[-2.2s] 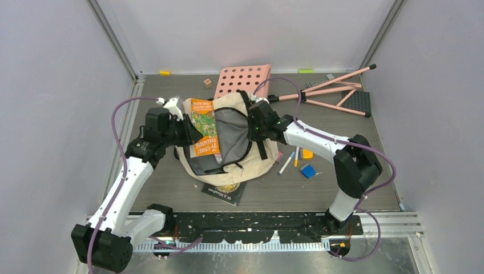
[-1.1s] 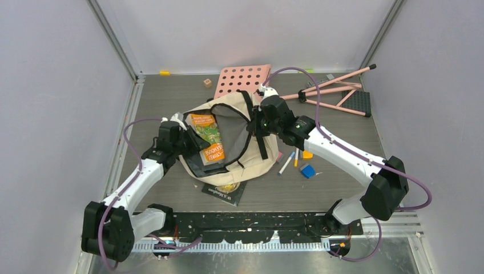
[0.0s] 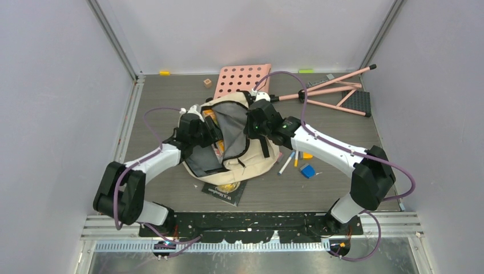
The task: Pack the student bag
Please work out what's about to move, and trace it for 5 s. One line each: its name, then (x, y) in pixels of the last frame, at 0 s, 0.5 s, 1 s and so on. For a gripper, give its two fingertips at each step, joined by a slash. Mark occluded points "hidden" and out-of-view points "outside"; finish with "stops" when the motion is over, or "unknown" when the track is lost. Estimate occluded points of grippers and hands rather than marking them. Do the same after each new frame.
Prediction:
black book with gold moon: (228, 182) (228, 182) (228, 182) (229, 182) (232, 180) (240, 178) (246, 177) (245, 175) (246, 174) (256, 175) (277, 165)
robot's left gripper: (217, 138)/(225, 134) (201, 147)/(218, 145) (204, 192)/(221, 192) (198, 191)/(216, 189) (204, 187)/(219, 186) (224, 194)/(235, 197) (226, 195)/(238, 195) (224, 192)/(235, 189) (231, 189)/(239, 186) (225, 191)/(235, 188) (214, 188)/(232, 187)
robot's right gripper: (246, 131)/(246, 131) (246, 133)/(262, 132) (256, 165)/(272, 165) (247, 189)/(261, 189) (245, 189)/(259, 190) (248, 191)/(265, 191) (260, 185)/(278, 186) (251, 183)/(263, 185) (250, 182)/(257, 186) (262, 185)/(264, 186) (295, 175)/(299, 176)

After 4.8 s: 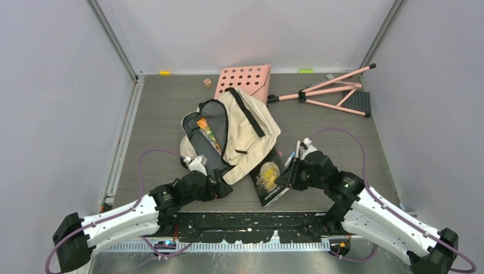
black book with gold moon: (267, 175) (291, 153) (276, 138) (252, 130) (246, 128) (242, 129) (226, 121) (203, 106) (182, 117) (184, 122) (188, 123)
robot's left gripper: (214, 191)/(231, 188) (220, 183)/(240, 184) (242, 158)/(257, 162) (236, 144)/(248, 147) (240, 140)/(246, 142) (239, 142)/(240, 142) (223, 137)/(226, 137) (195, 113)/(198, 112) (177, 125)/(180, 125) (179, 129)/(182, 128) (185, 128)/(188, 128)
robot's right gripper: (276, 181)/(279, 182) (308, 166)/(312, 167) (284, 152)/(287, 152) (267, 144)/(269, 143) (263, 145)/(264, 144) (263, 145)/(264, 144) (262, 143)/(275, 141) (248, 141)/(263, 138) (219, 143)/(236, 136) (209, 152)/(226, 143) (207, 152)/(225, 142)

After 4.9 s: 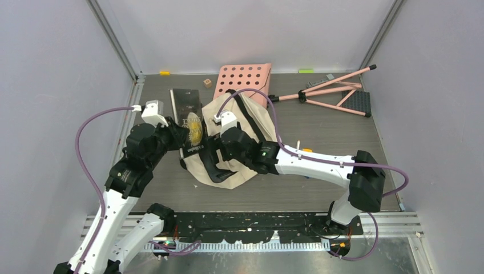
black book with gold moon: (188, 123) (189, 125) (198, 135) (207, 138) (214, 133) (216, 135) (217, 136) (218, 137) (221, 141) (220, 142) hidden
robot's left gripper: (183, 128)/(187, 128) (184, 128)/(187, 128) (191, 141)/(194, 140) (202, 144)/(204, 142) (209, 135)/(212, 134) (213, 137)/(218, 134) (202, 147)/(218, 142) (208, 150)/(218, 147) (222, 146)/(229, 144) (180, 151)/(200, 145) (170, 138)/(194, 135)
robot's right gripper: (209, 152)/(227, 142) (218, 144)/(222, 142) (229, 128)/(229, 128) (230, 123)/(230, 123) (224, 129)/(224, 129) (222, 133)/(222, 133) (224, 133)/(224, 133) (225, 133)/(225, 133) (229, 135)/(229, 135) (226, 141)/(226, 141) (206, 175)/(220, 164)

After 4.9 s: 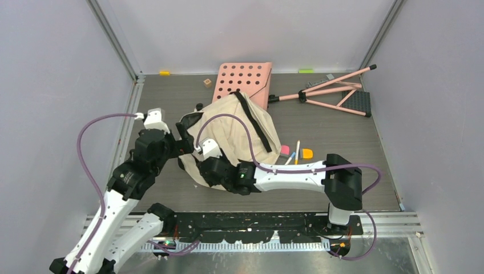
robot's left gripper: (169, 141)/(193, 137) (181, 121)/(205, 122) (197, 118)/(214, 119) (211, 137)/(216, 136) (199, 125)/(209, 122) (196, 131)/(205, 127) (187, 128)/(199, 127) (194, 130)/(194, 130) (184, 117)/(184, 117) (181, 125)/(182, 125) (182, 141)/(183, 141)
robot's right gripper: (208, 172)/(219, 164) (228, 139)/(247, 130) (256, 120)/(275, 118) (268, 124)/(268, 124) (268, 123)/(278, 123) (262, 116)/(279, 113) (257, 119)/(274, 114) (258, 120)/(274, 113) (255, 120)/(270, 114) (242, 126)/(258, 118) (214, 131)/(227, 124)

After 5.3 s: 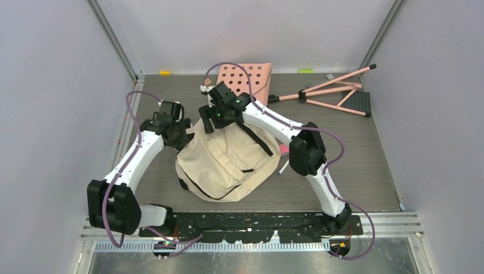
robot's left gripper: (185, 144)/(185, 144) (189, 141)/(189, 141) (182, 123)/(182, 123) (177, 123)/(189, 117) (168, 161)/(187, 149) (188, 160)/(189, 160) (188, 146)/(189, 146) stops
robot's right gripper: (206, 133)/(219, 127) (208, 143)/(222, 135) (230, 151)/(245, 142) (239, 169)/(254, 158) (235, 171)/(250, 160) (224, 189)/(233, 182) (219, 189)/(227, 184) (242, 185)/(250, 181) (239, 183)/(254, 177) (226, 182)/(243, 175) (233, 180)/(251, 174)

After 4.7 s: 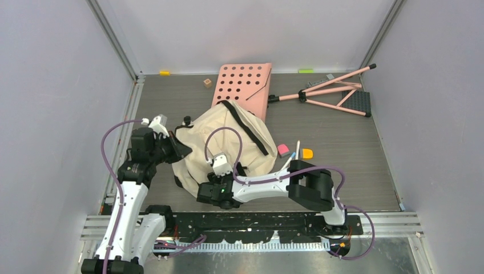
robot's left gripper: (190, 149)/(190, 149) (188, 150)/(188, 150) (188, 150)/(188, 150) (189, 149)/(189, 149) (191, 151)/(192, 151) (204, 167)/(204, 167) (208, 161)/(223, 161) (178, 141)/(202, 142) (187, 132)/(206, 127) (207, 130)/(208, 130) (186, 134)/(186, 134)
robot's right gripper: (227, 180)/(245, 173) (239, 179)/(257, 174) (244, 171)/(256, 167) (240, 169)/(253, 165) (244, 173)/(253, 171) (257, 165)/(258, 165) (264, 154)/(276, 152) (268, 148)/(290, 148) (271, 151)/(292, 155) (266, 150)/(274, 152) (252, 133)/(252, 133)

